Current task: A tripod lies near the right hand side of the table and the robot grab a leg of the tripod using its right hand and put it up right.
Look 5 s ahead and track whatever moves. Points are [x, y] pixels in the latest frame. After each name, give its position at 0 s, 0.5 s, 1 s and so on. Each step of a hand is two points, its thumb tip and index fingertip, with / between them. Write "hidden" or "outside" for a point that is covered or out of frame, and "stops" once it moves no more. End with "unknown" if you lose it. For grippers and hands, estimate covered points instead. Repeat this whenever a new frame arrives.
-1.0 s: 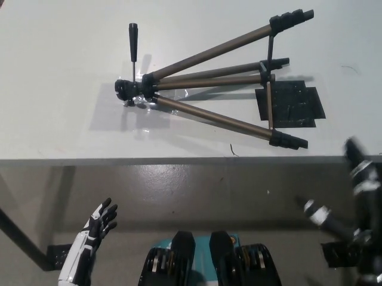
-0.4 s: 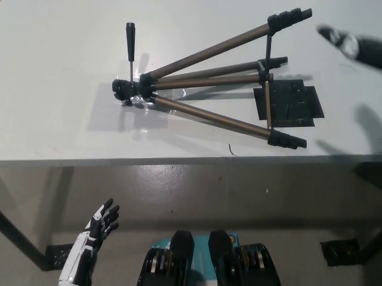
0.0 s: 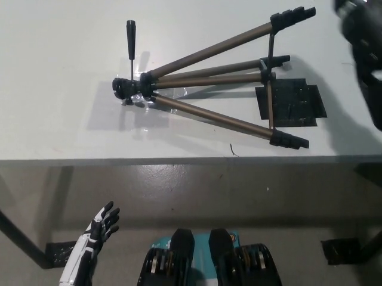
bronze and black tripod: [217, 80] [217, 80] [217, 80] [217, 80] [222, 77] [226, 69] [237, 30] [251, 9] [233, 18] [228, 20] [220, 25]
left robot hand: [98, 222]/[112, 202] [100, 223]/[115, 203] [103, 223]/[118, 203] [105, 224]/[120, 203] [105, 226]/[120, 206] [106, 227]/[121, 206] [106, 228]/[121, 207] [107, 233]/[122, 213] [110, 238]/[125, 218] [109, 241]/[125, 220] [109, 242]/[125, 221]
right robot hand: [336, 9]/[361, 0] [207, 37]/[202, 0] [213, 58]/[189, 8] [236, 76]/[215, 38] [244, 62]/[235, 60] [250, 56]/[243, 50] [271, 28]/[267, 14] [281, 24]/[279, 7] [257, 39]/[258, 26] [253, 51]/[258, 28] [232, 65]/[263, 30]

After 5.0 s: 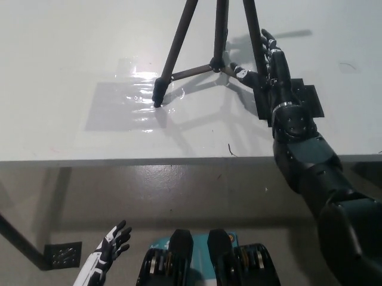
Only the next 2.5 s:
right robot hand: [232, 65]/[263, 30] [226, 44]/[261, 0] [257, 33]/[300, 0] [278, 117]/[326, 55] [268, 236]/[303, 167] [262, 258]/[292, 194]

